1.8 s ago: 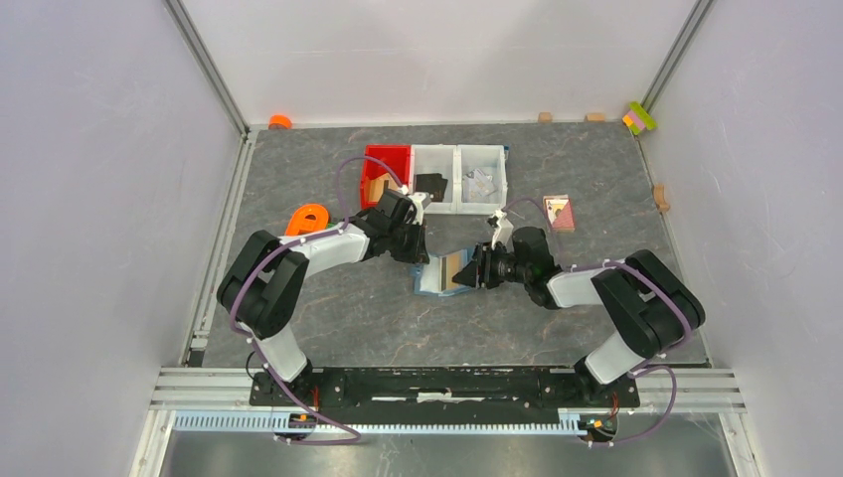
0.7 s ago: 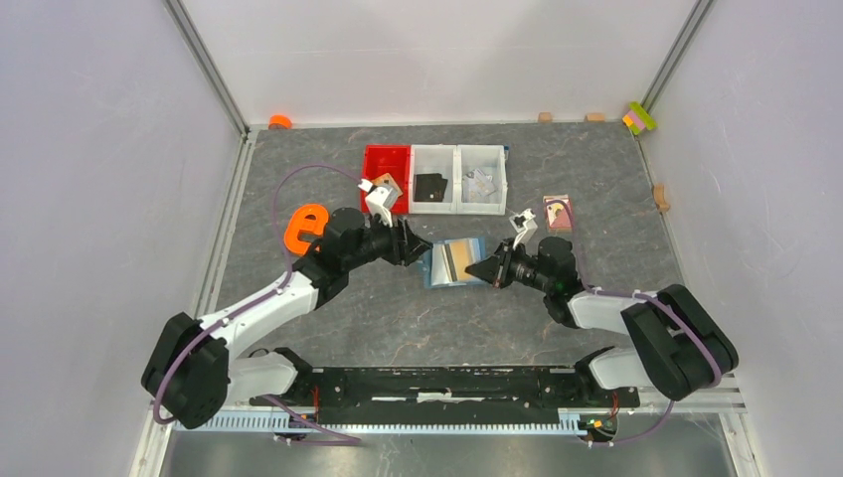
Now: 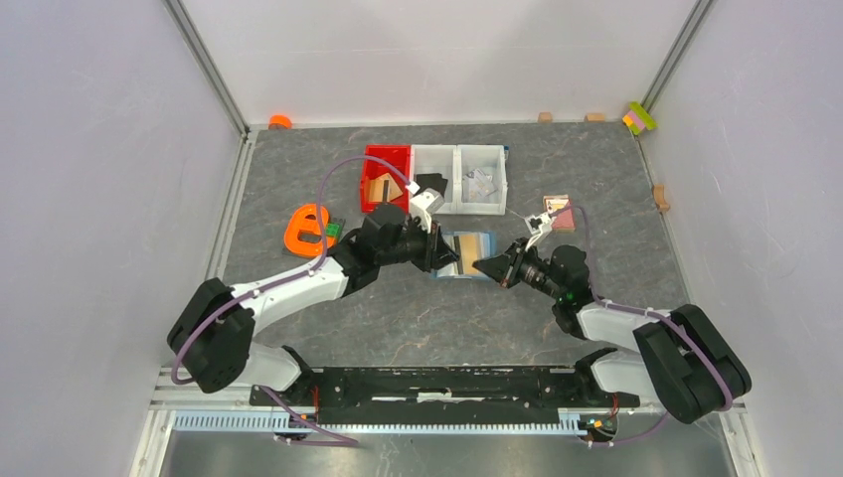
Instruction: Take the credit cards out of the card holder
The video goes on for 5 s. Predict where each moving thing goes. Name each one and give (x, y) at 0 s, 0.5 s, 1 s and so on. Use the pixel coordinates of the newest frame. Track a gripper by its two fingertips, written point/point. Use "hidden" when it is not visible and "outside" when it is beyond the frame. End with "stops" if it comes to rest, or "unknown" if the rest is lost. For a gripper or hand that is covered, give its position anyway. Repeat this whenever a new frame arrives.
blue card holder: (464, 254) (464, 250) (462, 250) (464, 252) (464, 253) (467, 251) (470, 248) (470, 249) (482, 252) (491, 258) (485, 262)
tan credit card with black stripe: (466, 253) (468, 250) (466, 250) (468, 252) (469, 253) (466, 251) (462, 249) (459, 249) (447, 245) (433, 239) (433, 228)
robot's left gripper: (456, 255)/(458, 256) (445, 248)/(452, 252) (455, 249)/(457, 250) (455, 250)/(455, 250) (455, 252)/(455, 252) (447, 245)/(447, 245) (450, 249)/(452, 250) (455, 251)/(455, 251) (446, 245)/(446, 245) (425, 238)/(425, 238) (433, 231)/(433, 231)
robot's right gripper: (476, 262)/(476, 262) (477, 259)/(477, 259) (473, 259)/(473, 259) (475, 260)/(475, 259) (477, 260)/(478, 260) (483, 257)/(484, 256) (482, 257)/(483, 257) (481, 258)/(482, 258) (500, 257)/(502, 257) (501, 266)/(503, 266) (498, 268)/(499, 268)

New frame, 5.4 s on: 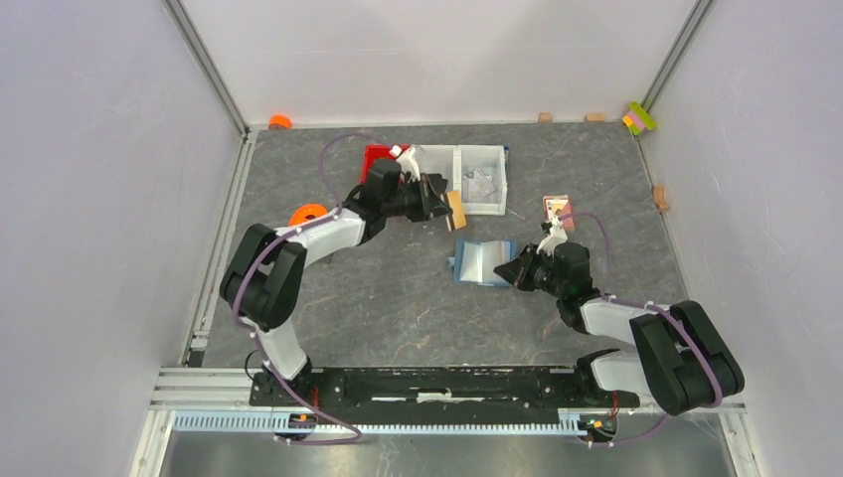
tan credit card with black stripe: (454, 209) (484, 170) (486, 175) (485, 178) (483, 180) (467, 184) (446, 188) (422, 194) (398, 200) (391, 202) (389, 205)
robot's left gripper: (452, 211)/(452, 211) (482, 172)/(482, 172) (484, 176)/(484, 176) (482, 180)/(482, 180) (480, 181)/(480, 181) (486, 173)/(486, 173) (452, 186)/(452, 186) (404, 200)/(404, 200) (396, 211)/(396, 211) (391, 210)/(391, 210) (388, 210)/(388, 210)
robot's right gripper: (498, 268)/(499, 268) (497, 266)/(499, 266) (497, 266)/(499, 266) (497, 266)/(498, 266) (497, 266)/(498, 266) (497, 266)/(498, 266) (497, 266)/(511, 268) (510, 247)/(540, 251) (460, 201)/(492, 198) (446, 174)/(475, 172) (457, 187)/(464, 186)

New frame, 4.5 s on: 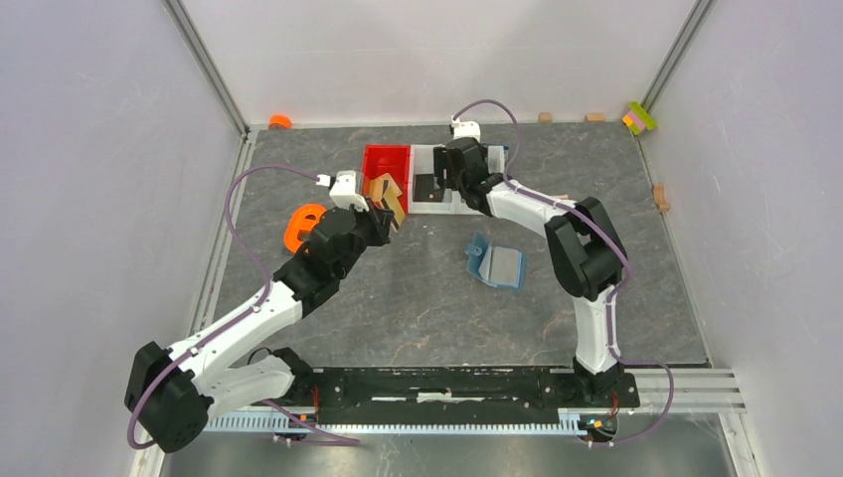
red and white three-compartment tray: (435, 179) (439, 185) (450, 195) (453, 199) (446, 196) (443, 199) stops
robot's left gripper: (390, 210)/(390, 210) (388, 210)/(388, 210) (387, 210)/(387, 210) (395, 213)/(395, 213) (394, 209)/(394, 209) (395, 202)/(395, 202) (400, 197)/(400, 197) (377, 208)/(399, 207) (405, 216)/(431, 219) (447, 260)/(474, 270) (480, 262)/(495, 270)
robot's right gripper: (445, 173)/(473, 171) (458, 188)/(465, 187) (478, 204)/(485, 202) (475, 204)/(483, 203) (466, 203)/(474, 202) (451, 181)/(480, 181) (478, 217)/(511, 214) (472, 223)/(505, 219) (488, 239)/(520, 236) (509, 248)/(543, 250) (519, 248)/(551, 253)

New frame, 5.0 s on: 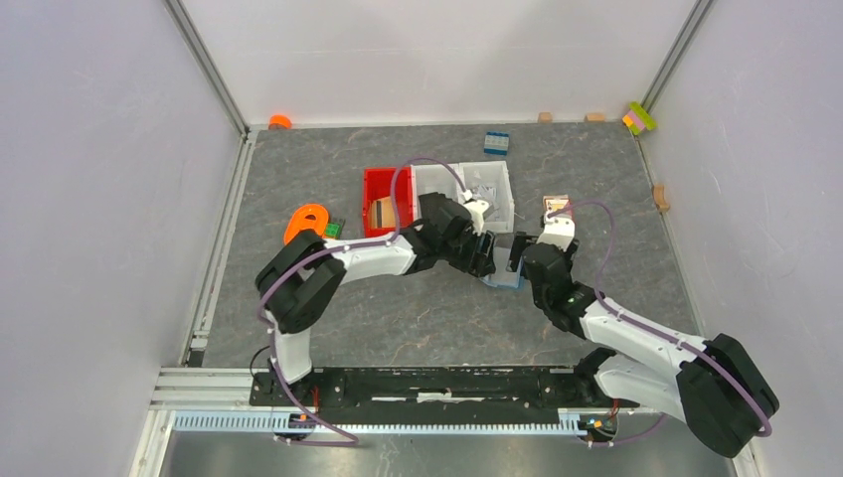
blue card holder: (498, 264) (486, 253) (476, 242) (473, 235) (477, 235) (477, 238) (475, 248) (473, 259) (472, 269) stops
robot's left gripper: (476, 260)/(494, 269) (472, 269)/(472, 269) (463, 251)/(463, 251) (464, 245)/(464, 245) (463, 242)/(463, 242) (469, 246)/(469, 246) (461, 259)/(461, 259) (455, 259)/(455, 259) (451, 273)/(451, 273) stops
robot's right gripper: (518, 248)/(551, 252) (511, 252)/(544, 255) (502, 253)/(535, 251) (501, 252)/(533, 249) (495, 252)/(516, 247) (491, 252)/(510, 244) (504, 260)/(529, 265) (504, 263)/(524, 266) (489, 265)/(502, 267) (480, 271)/(496, 272) (484, 275)/(490, 275)

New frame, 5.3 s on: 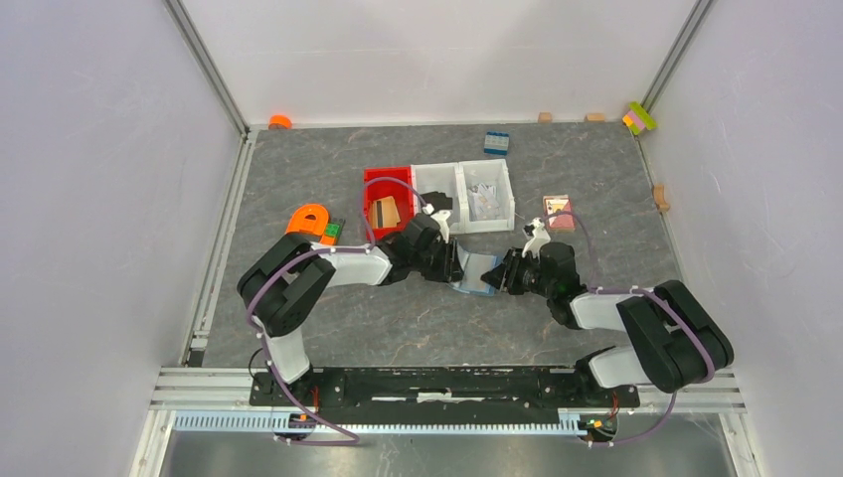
blue card holder: (474, 270) (471, 270) (469, 270) (469, 271) (469, 272) (470, 273) (470, 273) (470, 274) (470, 276) (469, 277) (463, 283)
robot's left gripper: (456, 276)/(465, 277) (445, 271)/(470, 276) (432, 269)/(461, 275) (448, 271)/(475, 277) (454, 273)/(465, 275) (457, 274)/(458, 274) (457, 274)/(458, 274) (462, 277)/(463, 277) (453, 276)/(475, 280) stops

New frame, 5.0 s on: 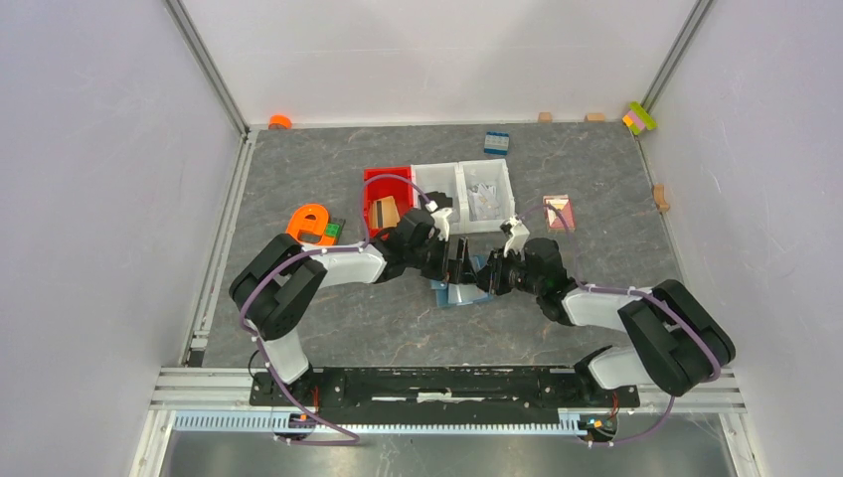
blue card holder: (462, 283) (470, 269) (477, 268) (471, 268) (466, 269) (463, 268) stops
robot's left gripper: (453, 275)/(477, 281) (436, 268)/(460, 271) (430, 264)/(455, 265) (446, 273)/(463, 272) (445, 262)/(456, 262) (410, 244)/(433, 249) (427, 247)/(447, 255) (437, 269)/(449, 271) (448, 271)/(448, 271) stops
robot's right gripper: (470, 278)/(472, 277) (482, 267)/(485, 266) (490, 266)/(493, 265) (483, 265)/(486, 265) (475, 269)/(477, 268) (475, 265)/(478, 264) (474, 264)/(477, 263) (469, 264)/(471, 263) (464, 274)/(478, 270) (470, 277)/(483, 274) (479, 267)/(485, 267)

